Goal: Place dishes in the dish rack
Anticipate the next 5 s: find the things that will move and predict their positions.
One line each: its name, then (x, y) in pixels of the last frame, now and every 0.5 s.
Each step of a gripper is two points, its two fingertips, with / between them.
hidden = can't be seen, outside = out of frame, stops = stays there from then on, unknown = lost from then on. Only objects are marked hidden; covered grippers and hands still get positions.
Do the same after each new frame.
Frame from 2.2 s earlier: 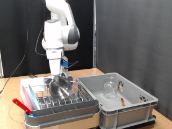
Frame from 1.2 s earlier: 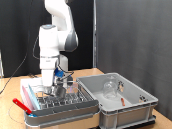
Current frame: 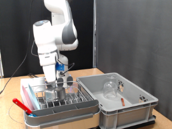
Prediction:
robot gripper: (54, 83)/(54, 90) (57, 80)/(59, 85) (69, 63)/(73, 66) (74, 56)/(82, 59) (80, 50)/(91, 52) (91, 52)/(107, 53) (100, 53)/(117, 53) (109, 55)/(128, 55) (115, 60)/(133, 60) (116, 64)/(135, 64) (115, 72)/(133, 72)

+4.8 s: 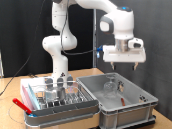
robot gripper: (115, 68)/(134, 68) (115, 78)/(133, 79) (114, 86)/(131, 88) (112, 94)/(130, 96) (111, 101)/(128, 103) (112, 105)/(129, 107) (113, 108)/(130, 110) (114, 108)/(130, 110) (116, 109)/(129, 111) (120, 109)/(127, 110) (125, 105)/(127, 105)

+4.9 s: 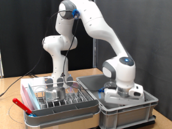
reddish-brown wooden spoon: hidden (131, 95) (132, 79) (130, 74) (126, 68) (120, 63) (114, 61) (110, 59) (96, 60) (89, 64) (90, 73)
robot gripper: (124, 107)/(126, 107) (130, 96)/(132, 96) (131, 81)/(134, 81) (128, 77)/(131, 77) (124, 70)/(127, 70) (119, 64)/(121, 64) (112, 62)/(115, 62) (109, 60)/(111, 60) (95, 61)/(96, 62) (88, 66)/(90, 67) (89, 77)/(91, 79)

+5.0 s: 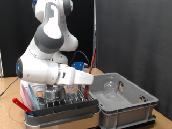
reddish-brown wooden spoon: (90, 73) (94, 83) (97, 94) (98, 98) (97, 99) stops
robot gripper: (89, 77)/(91, 79) (90, 84)/(94, 87) (91, 90)/(97, 95) (92, 91)/(100, 96) (93, 87)/(103, 91) (92, 76)/(107, 72) (97, 67)/(113, 61) (102, 63)/(120, 57) (105, 61)/(124, 54) (106, 59)/(124, 54) (106, 62)/(124, 58)

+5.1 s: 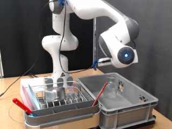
robot gripper: (106, 63)/(125, 59) (105, 67)/(124, 64) (104, 72)/(123, 70) (103, 79)/(121, 78) (103, 82)/(121, 81) (103, 82)/(121, 81) (103, 81)/(121, 80) (102, 80)/(119, 80) (102, 80)/(120, 80) stops

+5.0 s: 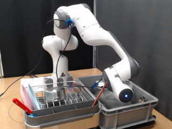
clear wine glass: (110, 87) (110, 87) (111, 87) (111, 87) (113, 86) (119, 77) (119, 67) (113, 60) (103, 56) (93, 53) (84, 53)
robot gripper: (102, 81)/(120, 81) (105, 81)/(117, 81) (109, 81)/(113, 81) (110, 81)/(112, 81) (113, 79)/(115, 79) (118, 70)/(120, 70) (118, 60)/(120, 60) (112, 54)/(114, 54) (102, 50)/(104, 50) (92, 46)/(94, 46) (83, 47)/(85, 47)

